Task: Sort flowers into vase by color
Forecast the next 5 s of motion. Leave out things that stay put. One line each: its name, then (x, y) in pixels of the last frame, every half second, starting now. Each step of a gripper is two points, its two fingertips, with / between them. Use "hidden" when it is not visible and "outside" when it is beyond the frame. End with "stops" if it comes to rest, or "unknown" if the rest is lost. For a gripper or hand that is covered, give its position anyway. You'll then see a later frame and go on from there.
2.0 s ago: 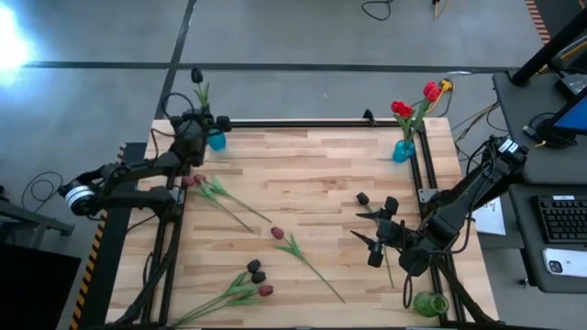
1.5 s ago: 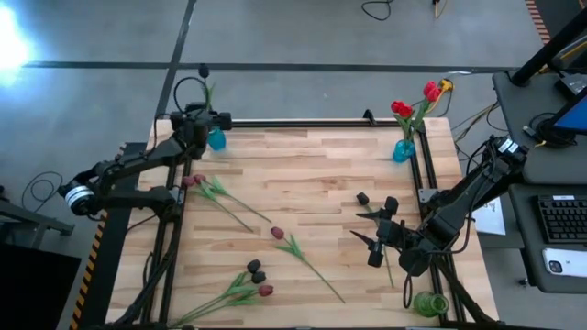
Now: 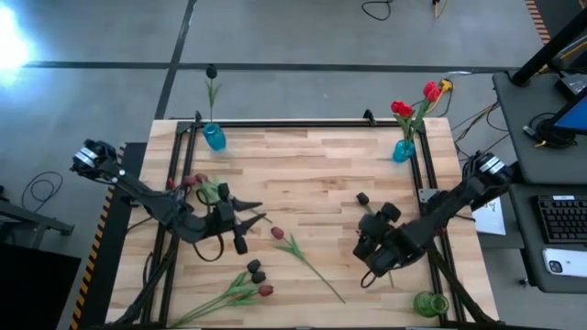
black tulip: (379, 237) (379, 237) (379, 237) (368, 236) (349, 233) (331, 229) (315, 224) (310, 223) stops
robot's left gripper: (263, 204)/(266, 212) (267, 202)/(270, 210) (271, 205)/(274, 214) (282, 210)/(284, 218) (282, 210)/(283, 218) (269, 204)/(270, 210) (262, 203)/(263, 209) (257, 187)/(262, 193) (273, 190)/(279, 193) (278, 202)/(285, 200) (293, 203)/(299, 198)
robot's right gripper: (358, 230)/(366, 219) (366, 235)/(375, 225) (373, 237)/(382, 227) (366, 217)/(376, 210) (365, 208)/(369, 205) (327, 205)/(328, 204) (294, 195)/(294, 194) (297, 192)/(303, 186) (334, 210)/(342, 200) (351, 226)/(356, 214) (362, 250)/(365, 237)

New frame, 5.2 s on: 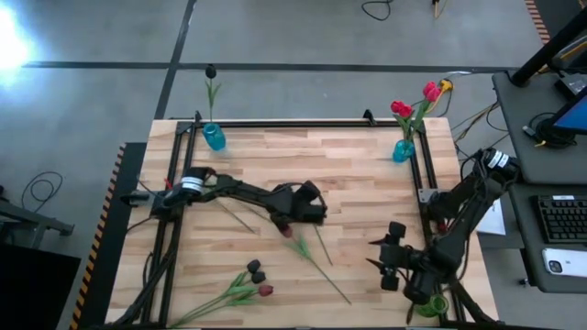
black tulip: (309, 223) (311, 221) (308, 214) (299, 182) (272, 152) (230, 127) (176, 109) (205, 113) (207, 108) (209, 104) (204, 107)
maroon tulip: (314, 262) (314, 262) (313, 262) (306, 246) (302, 235) stops
robot's left gripper: (295, 201)/(302, 195) (288, 198)/(295, 192) (293, 189)/(293, 189) (303, 153)/(303, 153) (271, 117)/(271, 117) (227, 104)/(227, 104) (172, 88)/(172, 88) (212, 97)/(212, 97) (234, 66)/(234, 66) (211, 81)/(211, 81) (201, 85)/(201, 85)
robot's right gripper: (367, 258)/(369, 245) (379, 273)/(379, 258) (381, 273)/(381, 259) (381, 273)/(381, 259) (379, 271)/(379, 256) (367, 252)/(369, 238) (352, 220)/(358, 208) (324, 206)/(329, 193) (312, 194)/(316, 181) (314, 183)/(319, 171) (315, 169)/(321, 158)

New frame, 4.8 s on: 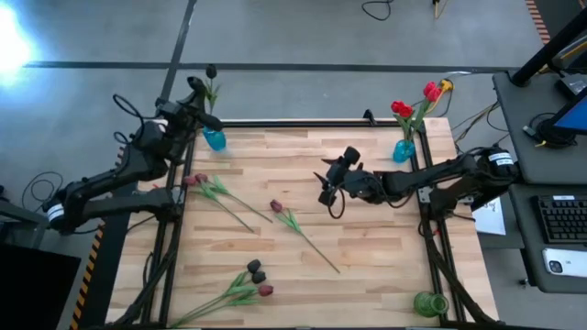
robot's left gripper: (203, 86)/(203, 86) (200, 85)/(200, 85) (198, 88)/(198, 88) (198, 87)/(198, 87) (200, 91)/(200, 91) (203, 93)/(203, 93) (200, 93)/(200, 93) (199, 95)/(206, 95) (198, 100)/(207, 100) (209, 112)/(219, 114) (202, 117)/(212, 119)

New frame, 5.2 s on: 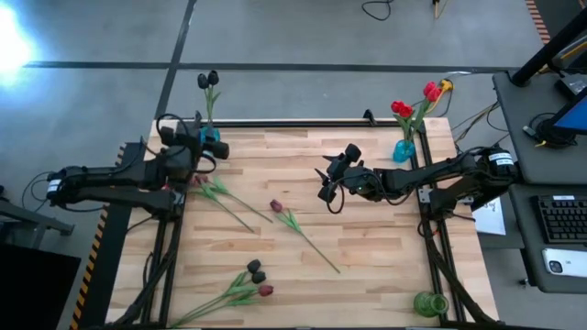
black tulip: (222, 293) (222, 293) (222, 293) (222, 293) (222, 293) (222, 293) (222, 293) (221, 291) (218, 271) (223, 230) (242, 205)
black tulip: (224, 297) (224, 297) (224, 297) (224, 297) (224, 297) (224, 297) (224, 297) (223, 294) (221, 275) (231, 238) (256, 231)
robot's left gripper: (201, 118)/(211, 121) (217, 136)/(225, 143) (242, 219)/(239, 231) (233, 275)/(232, 281) (230, 276)/(234, 282) (246, 268)/(249, 272) (248, 272)/(251, 276) (248, 274)/(250, 276) (247, 250)/(247, 250) (252, 205)/(252, 205) (266, 178)/(266, 178)
robot's right gripper: (316, 167)/(322, 156) (315, 167)/(322, 156) (312, 182)/(318, 170) (315, 227)/(319, 213) (323, 260)/(324, 246) (331, 279)/(330, 264) (337, 287)/(335, 272) (336, 285)/(335, 270) (341, 279)/(340, 264) (342, 275)/(341, 260) (332, 257)/(334, 242)

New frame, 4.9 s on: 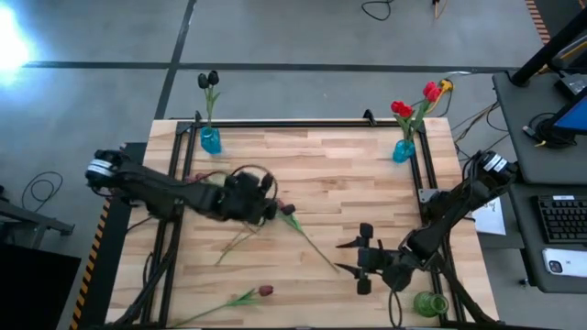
black tulip: (244, 212) (236, 180) (228, 148) (220, 115) (205, 120) (189, 125) (180, 125) (181, 117) (181, 109) (188, 111) (195, 116)
robot's left gripper: (268, 186)/(268, 186) (275, 149)/(275, 149) (252, 117)/(252, 117) (232, 92)/(232, 92) (193, 84)/(193, 84) (173, 100)/(173, 100) (185, 109)/(185, 109) (184, 93)/(184, 93) (175, 84)/(175, 84) (188, 94)/(188, 94) (191, 99)/(191, 99)
robot's right gripper: (335, 262)/(336, 247) (322, 227)/(324, 213) (343, 168)/(349, 152) (336, 167)/(342, 152) (321, 166)/(327, 151) (325, 149)/(333, 135) (325, 145)/(334, 131) stops

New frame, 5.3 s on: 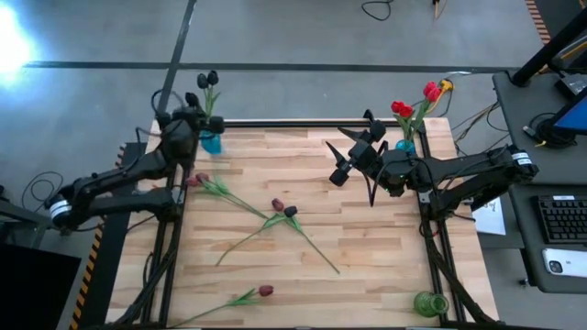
black tulip: (200, 119) (197, 115) (199, 118) (209, 122) (215, 115) (217, 110) stops
robot's left gripper: (196, 102)/(198, 102) (191, 97)/(202, 99) (192, 107)/(205, 108) (184, 115)/(201, 114) (198, 127)/(212, 131) (233, 171)/(243, 179) (263, 219)/(275, 226) (268, 220)/(279, 230) (274, 224)/(283, 236) (267, 232)/(274, 246) (263, 222)/(271, 234)
robot's right gripper: (327, 141)/(338, 128) (327, 140)/(338, 128) (327, 142)/(337, 130) (327, 147)/(336, 135) (324, 157)/(331, 142) (330, 165)/(336, 151) (362, 183)/(366, 168) (369, 199)/(371, 184) stops

